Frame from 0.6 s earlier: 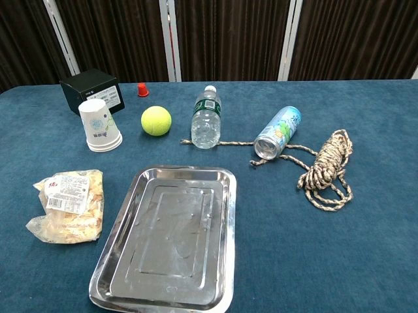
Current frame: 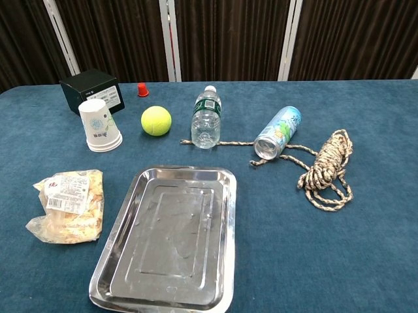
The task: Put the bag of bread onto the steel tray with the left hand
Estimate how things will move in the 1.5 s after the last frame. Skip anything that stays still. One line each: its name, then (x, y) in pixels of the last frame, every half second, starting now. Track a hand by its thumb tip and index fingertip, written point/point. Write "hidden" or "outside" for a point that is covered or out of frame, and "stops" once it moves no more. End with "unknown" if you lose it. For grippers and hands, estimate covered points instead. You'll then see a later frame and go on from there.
clear bag of bread: (69, 207) (69, 207) (60, 191) (113, 187)
left robot hand: outside (29, 223)/(72, 154) (55, 196)/(65, 157) (102, 182)/(117, 142)

